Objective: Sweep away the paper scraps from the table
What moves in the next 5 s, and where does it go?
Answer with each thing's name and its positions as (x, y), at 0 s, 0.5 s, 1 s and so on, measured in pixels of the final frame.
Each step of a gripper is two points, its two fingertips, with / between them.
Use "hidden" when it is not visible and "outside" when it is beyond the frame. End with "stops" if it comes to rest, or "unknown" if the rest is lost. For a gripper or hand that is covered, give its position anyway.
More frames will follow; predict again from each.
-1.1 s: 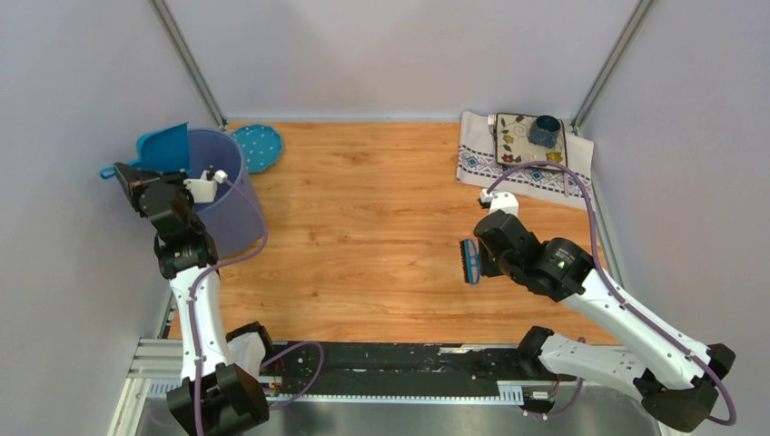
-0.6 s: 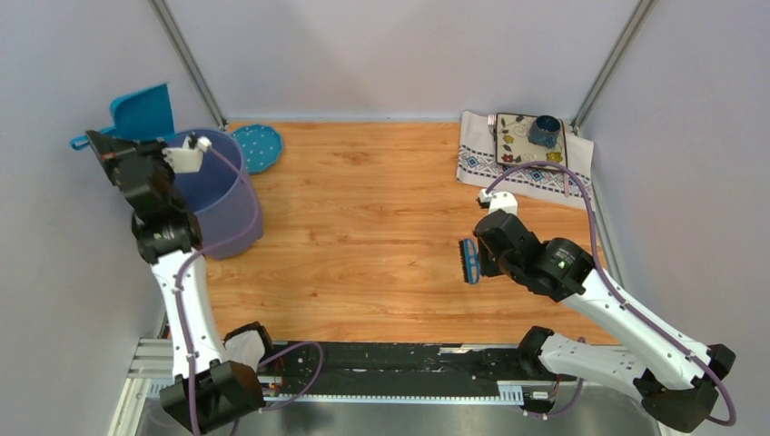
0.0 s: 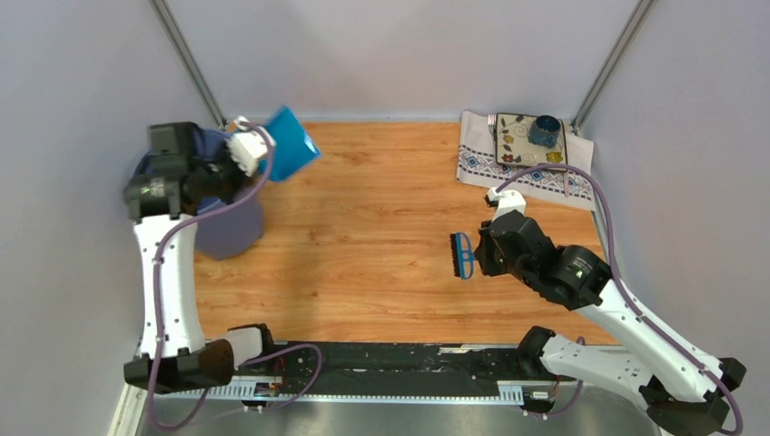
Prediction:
blue dustpan: (282, 148) (337, 280) (336, 272) (336, 267) (331, 264) (335, 260) (336, 259) (336, 259) (336, 259) (337, 256) (339, 253)
blue hand brush with black bristles: (467, 255) (464, 248) (458, 248) (440, 245) hidden (345, 271) stops
robot's left gripper: (254, 179)/(254, 179) (305, 295)/(305, 295) (303, 282)/(303, 282) (304, 249)/(315, 270) (261, 229)/(286, 246) (259, 236)/(284, 253) (263, 238)/(288, 255) (281, 260)/(302, 278) (287, 266)/(307, 285) (277, 259)/(303, 269) (274, 238)/(303, 246)
robot's right gripper: (478, 253)/(479, 253) (479, 248)/(480, 248) (475, 249)/(475, 249) (431, 240)/(431, 240) (354, 253)/(355, 253) (330, 296)/(335, 272) (331, 362)/(327, 328) (418, 280)/(432, 265) (503, 233)/(525, 243) (548, 244)/(569, 262) (544, 237)/(565, 253)

